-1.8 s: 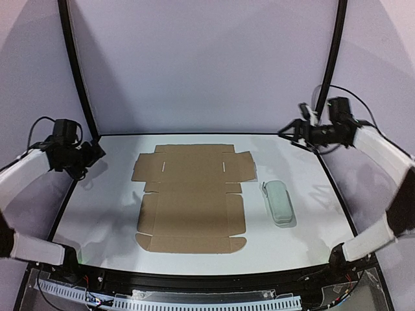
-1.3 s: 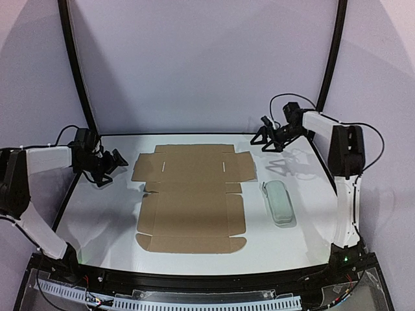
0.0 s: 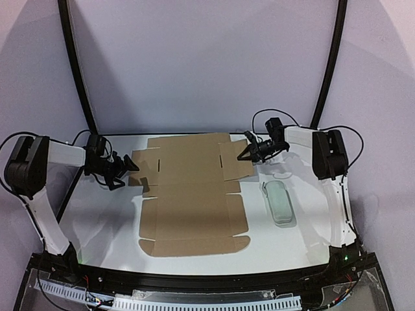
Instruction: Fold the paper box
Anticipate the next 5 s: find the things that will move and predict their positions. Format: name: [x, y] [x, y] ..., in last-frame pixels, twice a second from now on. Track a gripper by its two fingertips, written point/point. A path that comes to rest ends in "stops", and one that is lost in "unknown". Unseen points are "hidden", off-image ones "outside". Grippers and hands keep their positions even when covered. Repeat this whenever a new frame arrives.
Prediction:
brown cardboard box: [193, 194] [195, 178] [197, 168] [196, 179] [198, 178] [197, 177] [195, 176] [198, 180] [200, 185] [198, 189] [198, 196]
left gripper: [139, 170]/[126, 155] [131, 160]/[124, 151] [127, 150]/[124, 147] [135, 142]/[132, 138] [134, 139]/[132, 137] [132, 139]/[131, 137] [134, 141]/[133, 139] [141, 149]/[140, 147] [144, 156]/[143, 154] [143, 158]/[142, 156] [145, 161]/[143, 159]
right gripper: [237, 158]/[239, 160] [244, 143]/[246, 145] [252, 133]/[253, 136] [253, 141]/[255, 144] [258, 137]/[259, 140] [256, 133]/[258, 136] [266, 129]/[277, 141] [257, 104]/[276, 121] [219, 95]/[235, 109] [190, 115]/[204, 125] [185, 136]/[201, 146]

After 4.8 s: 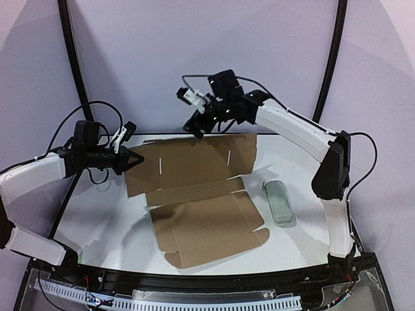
brown cardboard box: [198, 193] [198, 198] [199, 196] [201, 196] [203, 199] [203, 200] [201, 196] [199, 191] stops
left gripper: [144, 159]/[143, 157] [145, 163]/[144, 161] [147, 165]/[145, 163] [148, 164]/[147, 162] [145, 163]/[144, 161] [145, 156]/[143, 154] [141, 144]/[140, 140] [139, 132]/[138, 128] [159, 137]/[158, 134] [169, 144]/[168, 140] [170, 145]/[167, 141]
right gripper: [184, 128]/[200, 138] [185, 144]/[203, 154] [184, 151]/[209, 157] [185, 151]/[209, 154] [192, 145]/[209, 156] [192, 147]/[202, 162] [189, 146]/[195, 160] [185, 143]/[190, 154] stops

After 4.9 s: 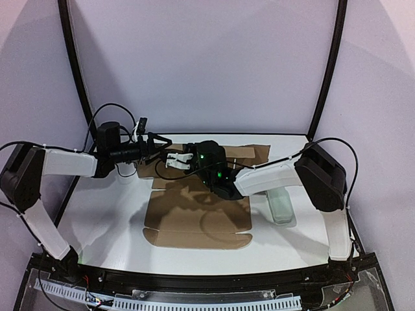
brown cardboard box: [200, 192] [199, 192] [198, 192] [198, 191] [196, 188] [196, 186] [196, 184] [195, 183] [197, 186] [200, 191] [204, 193]
left gripper: [172, 143]/[171, 140] [161, 152]/[152, 146] [150, 162]/[134, 152] [150, 174]/[134, 165] [158, 170]/[144, 160] [163, 170]/[150, 161] [161, 169]/[151, 164] [158, 163]/[155, 160] [162, 167]/[159, 164] [171, 175]/[168, 171] [184, 183]/[178, 177]
right gripper: [184, 145]/[188, 155] [184, 145]/[188, 155] [185, 146]/[188, 154] [187, 145]/[189, 151] [194, 144]/[195, 149] [195, 142]/[196, 147] [197, 140]/[198, 145] [198, 139]/[199, 144] [197, 139]/[198, 144] [197, 141]/[198, 145] [198, 144]/[199, 148]

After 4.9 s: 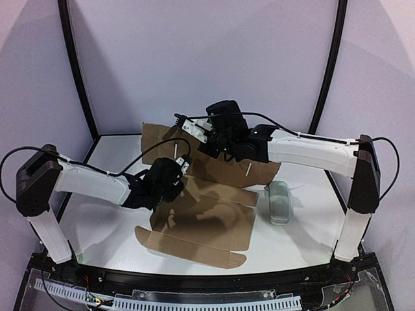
brown cardboard box: [205, 194] [201, 190] [201, 196] [203, 203] [200, 198] [194, 199] [191, 200] [197, 209] [201, 215] [207, 220] [205, 220]
left gripper: [185, 184]/[182, 179] [180, 180]/[168, 171] [145, 166]/[135, 153] [116, 154]/[106, 140] [124, 161]/[108, 154] [128, 151]/[115, 145] [142, 156]/[130, 149] [153, 168]/[148, 164] [155, 183]/[151, 178] [154, 188]/[151, 183] [155, 187]/[153, 184]
right gripper: [198, 144]/[199, 148] [197, 144]/[198, 148] [196, 149]/[198, 154] [195, 155]/[196, 159] [193, 150]/[195, 155] [193, 149]/[195, 154] [191, 147]/[193, 152] [191, 153]/[192, 157] [192, 161]/[193, 167] [185, 164]/[188, 169] [178, 161]/[181, 166]

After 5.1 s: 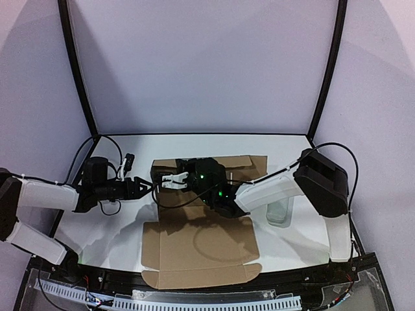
brown cardboard box: [204, 220] [204, 217] [203, 215] [203, 216] [202, 217] [201, 218] [200, 218] [200, 217] [199, 209] [197, 201] [197, 198]
left gripper: [155, 187]/[153, 184] [157, 188]/[155, 185] [159, 192]/[157, 189] [161, 191]/[159, 188] [162, 190]/[160, 187] [162, 190]/[160, 187] [164, 189]/[161, 186] [169, 187]/[166, 183] [170, 184]/[168, 181] [172, 179]/[169, 176] [166, 175]/[164, 172]
right gripper: [177, 160]/[180, 165] [178, 157]/[181, 163] [179, 157]/[181, 163] [180, 160]/[182, 165] [178, 163]/[181, 168] [177, 166]/[179, 171] [176, 167]/[179, 172] [178, 165]/[181, 170] [184, 162]/[186, 172] [196, 149]/[197, 174] [217, 146]/[222, 173]

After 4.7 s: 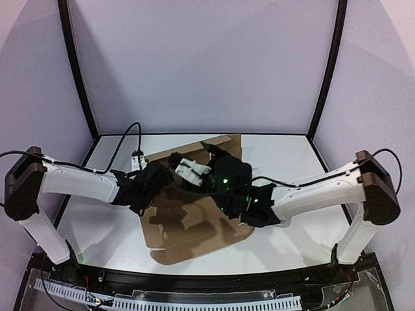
brown cardboard box: [195, 198] [199, 198] [204, 196] [211, 194] [215, 188] [219, 181] [222, 182] [224, 182] [224, 179] [222, 172] [226, 154]
left gripper: [172, 176]/[170, 174] [162, 174]/[160, 171] [153, 174]/[151, 172] [151, 177]/[149, 174] [157, 175]/[155, 173] [162, 173]/[160, 170] [167, 175]/[165, 172] [171, 176]/[169, 174] [174, 174]/[171, 172] [175, 171]/[171, 167] [173, 170]/[160, 163]
right gripper: [202, 143]/[202, 175] [228, 148]/[235, 172] [247, 155]/[263, 173] [257, 154]/[278, 171] [260, 145]/[282, 163] [259, 140]/[280, 157] [259, 134]/[274, 146] [260, 128]/[268, 135] [260, 125]/[263, 129] [260, 123]/[261, 126] [262, 119]/[264, 121]

